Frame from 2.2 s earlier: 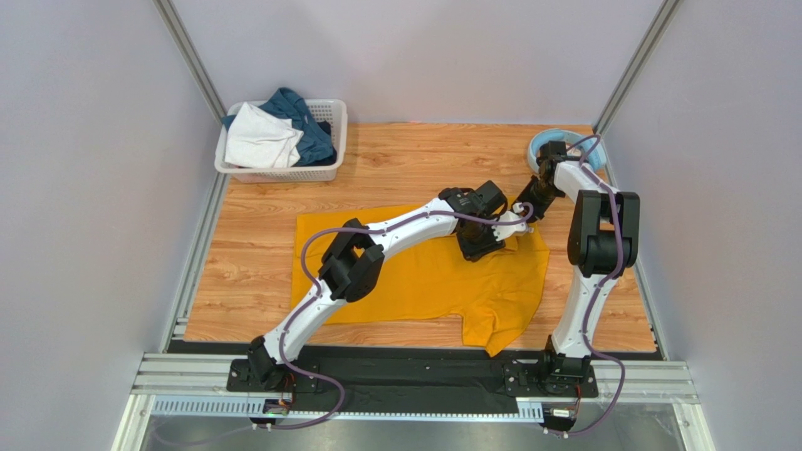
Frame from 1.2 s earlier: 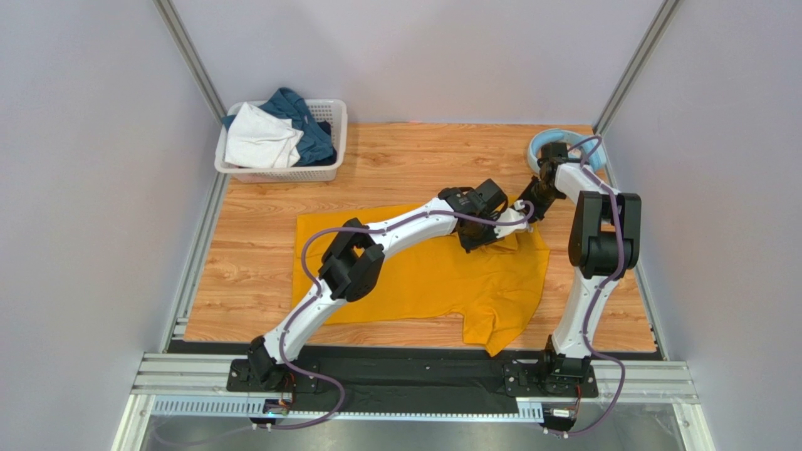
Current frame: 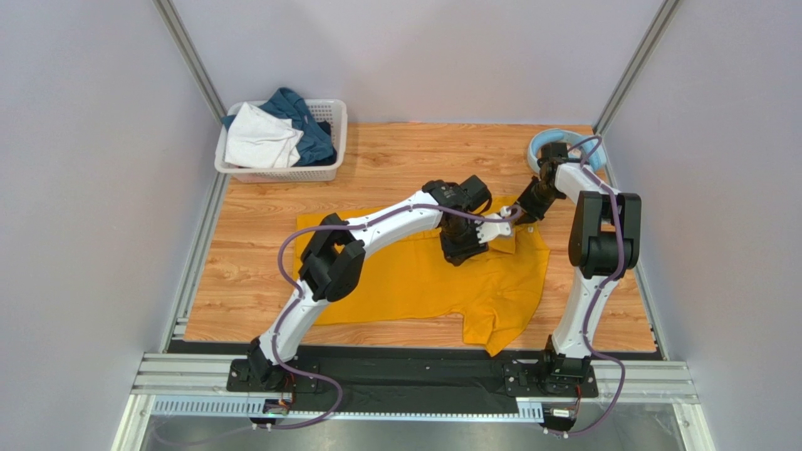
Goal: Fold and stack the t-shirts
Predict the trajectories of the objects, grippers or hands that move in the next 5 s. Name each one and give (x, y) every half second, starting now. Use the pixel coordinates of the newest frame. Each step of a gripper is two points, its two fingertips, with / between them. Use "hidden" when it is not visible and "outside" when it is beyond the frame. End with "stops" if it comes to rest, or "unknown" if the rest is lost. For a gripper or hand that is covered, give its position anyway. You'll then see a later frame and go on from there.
robot's left gripper: (456, 253)/(459, 265) (459, 256)/(464, 267) (461, 255)/(466, 265) (465, 247)/(470, 258) (470, 247)/(471, 249) (458, 248)/(459, 252) (453, 248)/(455, 256) (461, 244)/(466, 256) (465, 241)/(471, 253) (472, 242)/(476, 248) (474, 246)/(474, 246)

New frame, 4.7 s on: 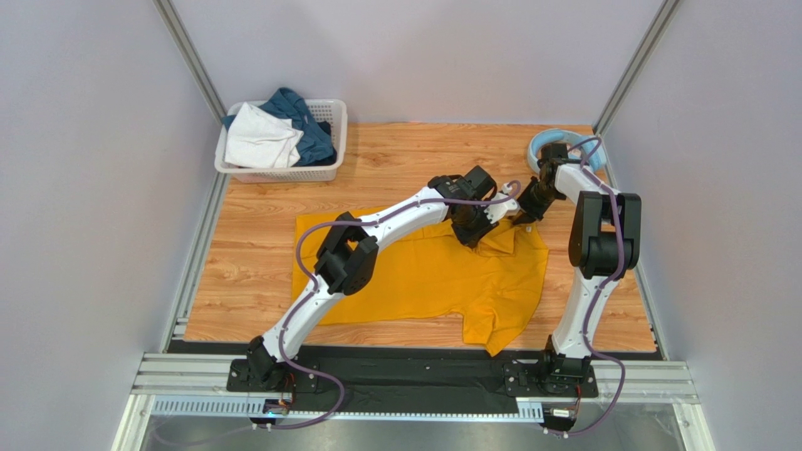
robot's left gripper: (474, 244)/(475, 247) (472, 247)/(472, 247) (468, 240)/(469, 244) (458, 258)/(460, 264) (467, 245)/(470, 251) (470, 244)/(473, 250) (473, 244)/(473, 244) (468, 243)/(468, 243) (458, 224)/(458, 224) (441, 258)/(441, 258) (434, 253)/(435, 263)

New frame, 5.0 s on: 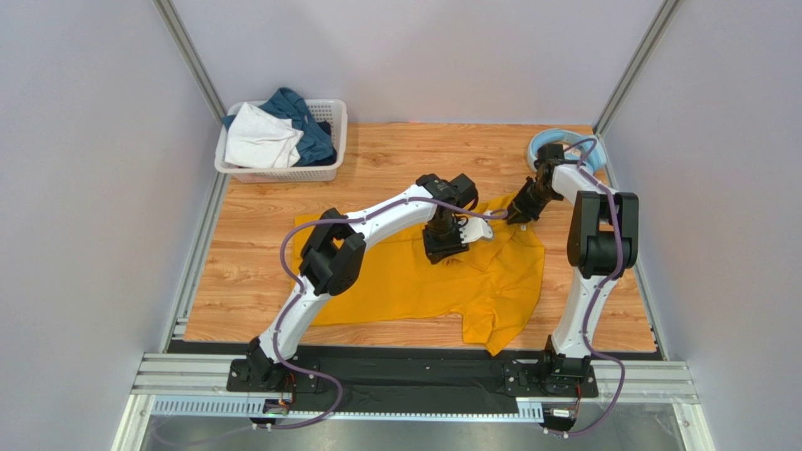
robot's left gripper: (434, 253)/(435, 263) (400, 219)/(404, 226) (377, 244)/(380, 250) (381, 237)/(384, 243) (381, 237)/(384, 242) (382, 234)/(386, 239) (382, 235)/(385, 240) (381, 239)/(383, 243) stops
robot's right gripper: (506, 220)/(509, 223) (520, 221)/(524, 224) (515, 218)/(526, 227) (488, 252)/(499, 258) (488, 260)/(498, 266) (489, 267)/(498, 272) (490, 267)/(495, 269) (489, 262)/(496, 266) (486, 259)/(494, 264) (487, 260)/(492, 263) (490, 266)/(492, 268)

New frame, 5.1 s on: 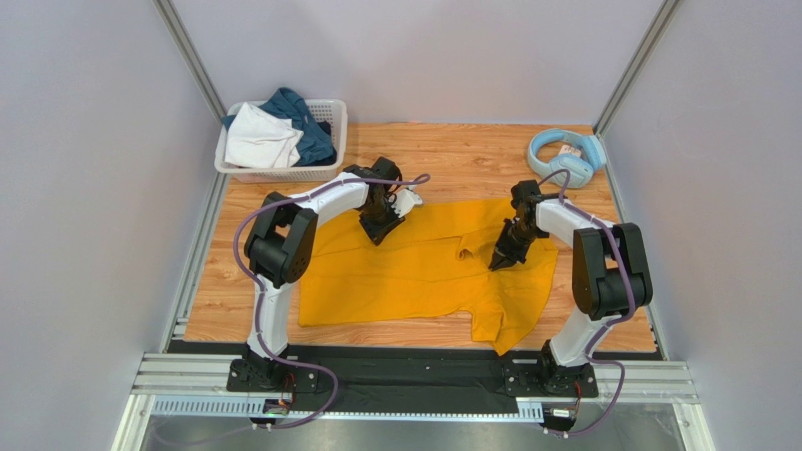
yellow t-shirt: (432, 267) (432, 267) (431, 268) (431, 268) (431, 268) (431, 268) (431, 268) (431, 268) (431, 268) (433, 250) (432, 247)
robot's left gripper: (376, 240)/(379, 244) (376, 239)/(378, 243) (376, 239)/(378, 243) (376, 239)/(378, 243) (374, 240)/(376, 243) (354, 236)/(356, 239) (343, 235)/(346, 238) (326, 238)/(329, 241) (322, 237)/(325, 239) (330, 208)/(333, 210) (320, 214)/(323, 216)
robot's right gripper: (491, 267)/(492, 268) (504, 266)/(505, 266) (514, 283)/(515, 284) (513, 281)/(522, 287) (466, 219)/(473, 226) (452, 248)/(459, 255) (457, 244)/(465, 251) (498, 212)/(506, 220) (504, 220)/(510, 225) (501, 205)/(506, 210) (496, 185)/(505, 193)

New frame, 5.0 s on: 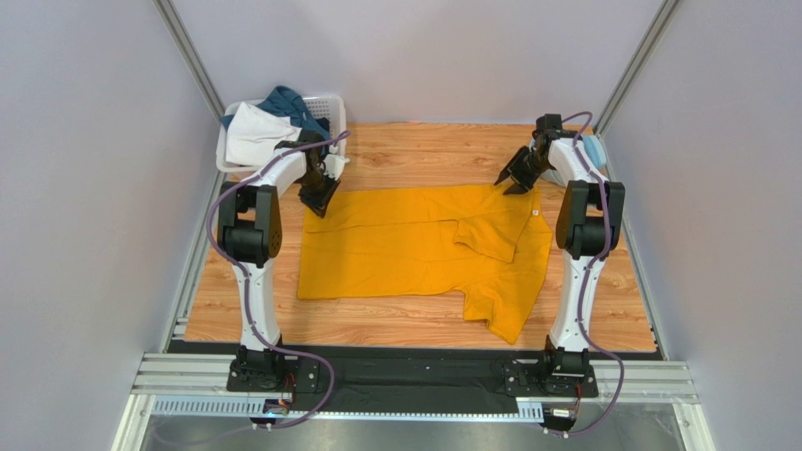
robot's left gripper: (320, 214)/(323, 216) (311, 196)/(315, 199) (296, 289)/(299, 292) (297, 297)/(300, 299) (298, 293)/(301, 297) (299, 288)/(303, 292) (298, 288)/(303, 292) (297, 286)/(305, 293) (296, 290)/(307, 299) (303, 295)/(303, 295) (296, 289)/(296, 289)
robot's right gripper: (496, 185)/(505, 193) (477, 190)/(498, 198) (486, 305)/(516, 313) (501, 339)/(528, 349) (501, 336)/(523, 346) (506, 329)/(521, 338) (509, 330)/(515, 334) (509, 330)/(514, 334) (509, 330)/(514, 334) (510, 331)/(514, 334) (515, 320)/(515, 320)

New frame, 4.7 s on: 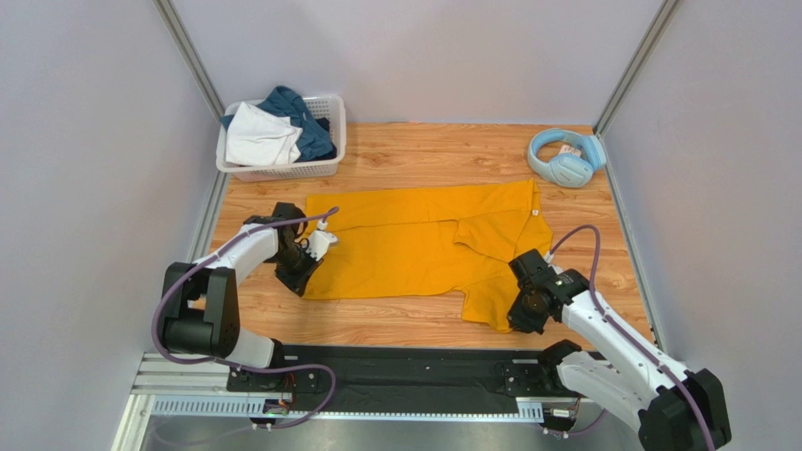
yellow t-shirt: (432, 247) (424, 251) (419, 252) (416, 248) (415, 242) (417, 238) stops
robot's left gripper: (301, 294)/(301, 294) (289, 294)/(289, 294) (279, 295)/(279, 295) (275, 272)/(275, 272) (276, 248)/(276, 248) (281, 237)/(281, 237) (286, 223)/(286, 223) (278, 214)/(288, 225) (305, 209)/(313, 219) (306, 242)/(312, 249) (305, 242)/(311, 250)
robot's right gripper: (513, 327)/(513, 327) (520, 326)/(520, 326) (519, 320)/(519, 320) (519, 293)/(519, 293) (520, 275)/(520, 275) (522, 253)/(522, 253) (524, 242)/(524, 242) (518, 235)/(518, 235) (516, 221)/(516, 221) (507, 206)/(527, 216) (473, 250)/(490, 256)

